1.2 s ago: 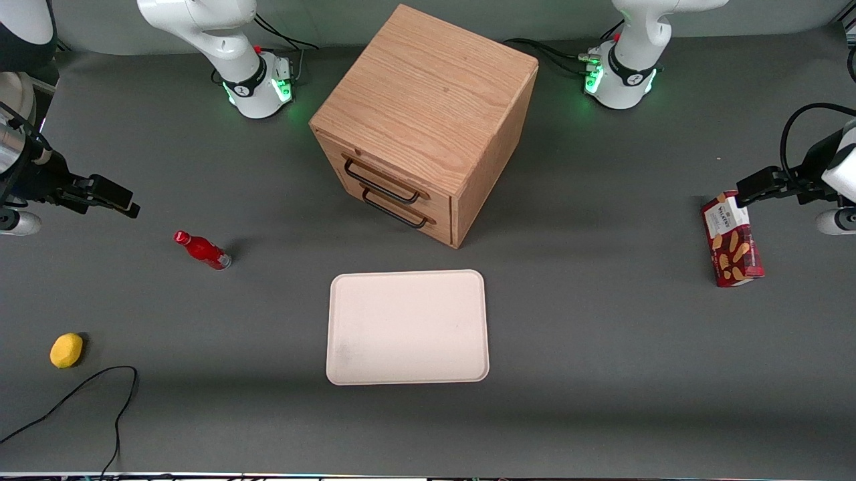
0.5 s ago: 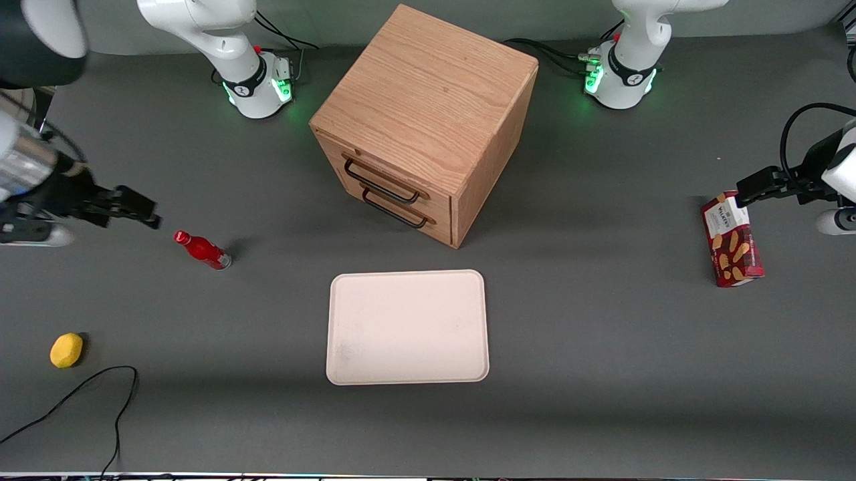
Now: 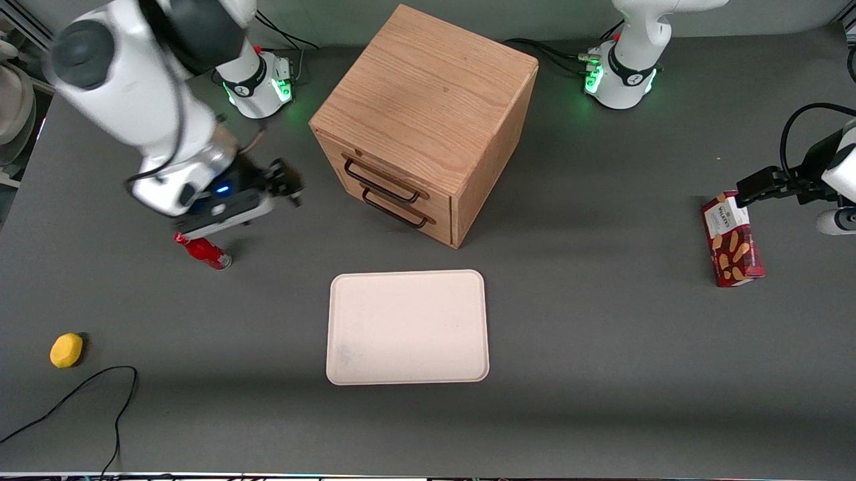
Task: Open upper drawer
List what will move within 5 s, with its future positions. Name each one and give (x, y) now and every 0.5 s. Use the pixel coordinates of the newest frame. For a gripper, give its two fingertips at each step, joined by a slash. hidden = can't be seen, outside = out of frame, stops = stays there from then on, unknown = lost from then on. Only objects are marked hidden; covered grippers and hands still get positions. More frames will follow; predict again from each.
wooden upper drawer with black handle: (416, 132) (416, 132) (416, 132) (416, 132) (416, 132) (408, 144) (399, 160) (379, 192) (369, 209) (363, 219) (361, 222)
gripper: (249, 220)/(297, 203) (309, 219)/(341, 181) (340, 207)/(362, 168) (344, 206)/(365, 170) (355, 215)/(376, 179) (358, 227)/(380, 191) (343, 255)/(366, 220) (317, 285)/(343, 250) (295, 303)/(324, 268) (278, 316)/(310, 281) (164, 323)/(212, 290)

